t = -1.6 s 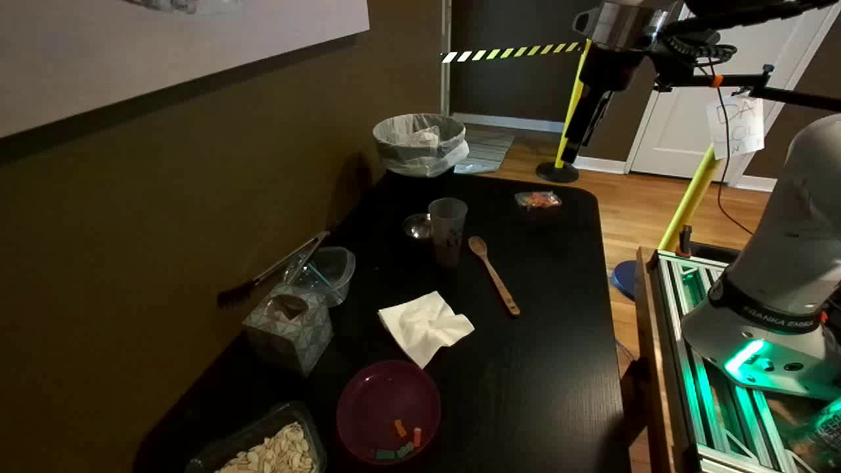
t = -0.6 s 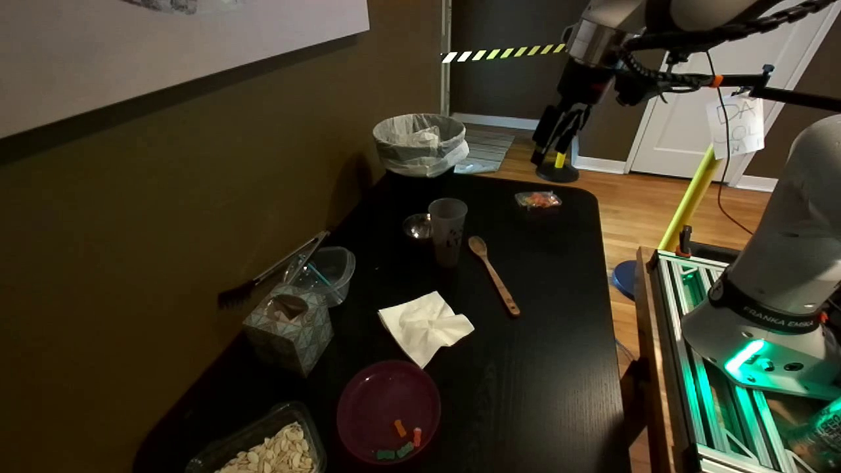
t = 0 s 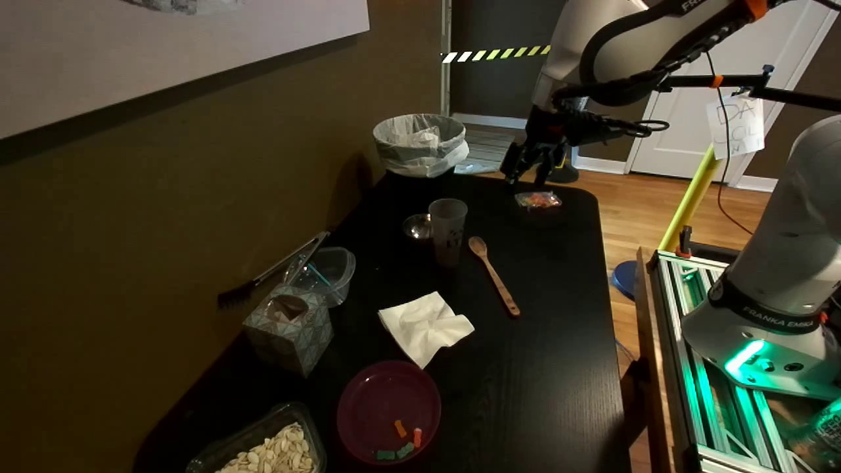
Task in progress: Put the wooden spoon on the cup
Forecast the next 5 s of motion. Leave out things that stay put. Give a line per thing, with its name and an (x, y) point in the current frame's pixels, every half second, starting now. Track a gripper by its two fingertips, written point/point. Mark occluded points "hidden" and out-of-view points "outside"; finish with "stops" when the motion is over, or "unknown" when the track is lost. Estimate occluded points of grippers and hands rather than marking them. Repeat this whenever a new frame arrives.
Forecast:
gripper: (537, 184)/(509, 193) (537, 187)/(506, 194) (532, 223)/(499, 230) (522, 239)/(490, 246) (514, 244)/(483, 250) (508, 258)/(480, 263) (509, 252)/(481, 260) (505, 260)/(479, 270) (500, 268)/(477, 275) (497, 273)/(478, 278) (490, 273)/(484, 274)

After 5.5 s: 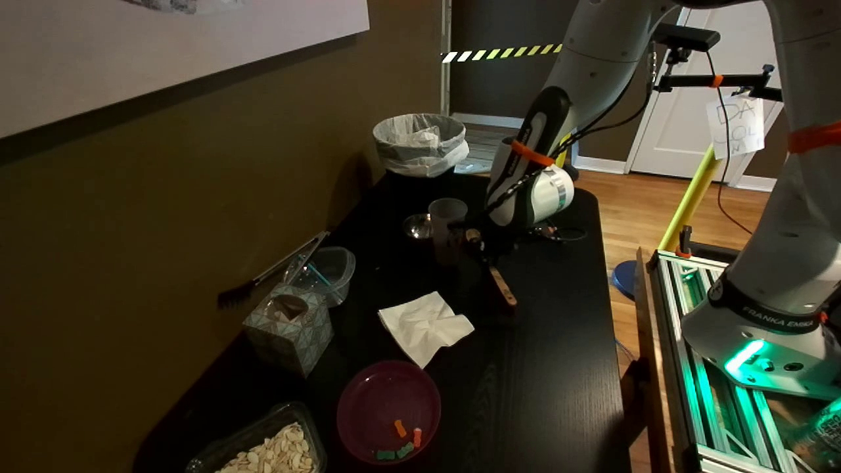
wooden spoon: (491, 267) (500, 253) (506, 242) (511, 231) (509, 211) (504, 189) (500, 167) (505, 161) (486, 163) (465, 165) (455, 180)
gripper: (492, 265)/(486, 267) (502, 252)/(495, 252) (511, 246)/(504, 247) (514, 229)/(507, 231) (510, 218)/(503, 220) (502, 179)/(497, 183) (497, 163)/(493, 168) (508, 157)/(503, 162) (486, 165)/(483, 171) (464, 163)/(463, 168) (451, 184)/(450, 189)

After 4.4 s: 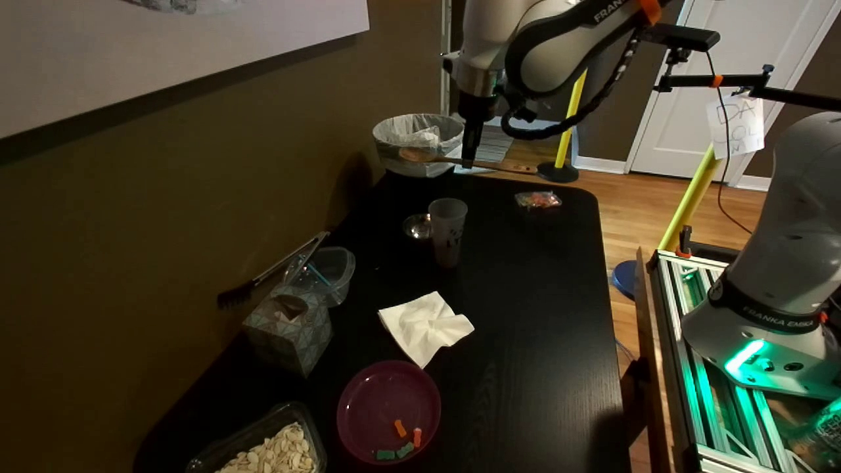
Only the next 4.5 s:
wooden spoon: (467, 162) (457, 177) (447, 192) (446, 195) (445, 198) stops
gripper: (468, 161)/(467, 166) (453, 180)/(452, 185) (448, 193)/(447, 198) (452, 200)/(451, 205) (446, 202)/(445, 207) (444, 201)/(443, 205) (444, 201)/(443, 206) (447, 202)/(446, 209) (448, 188)/(444, 207) (457, 159)/(455, 183)

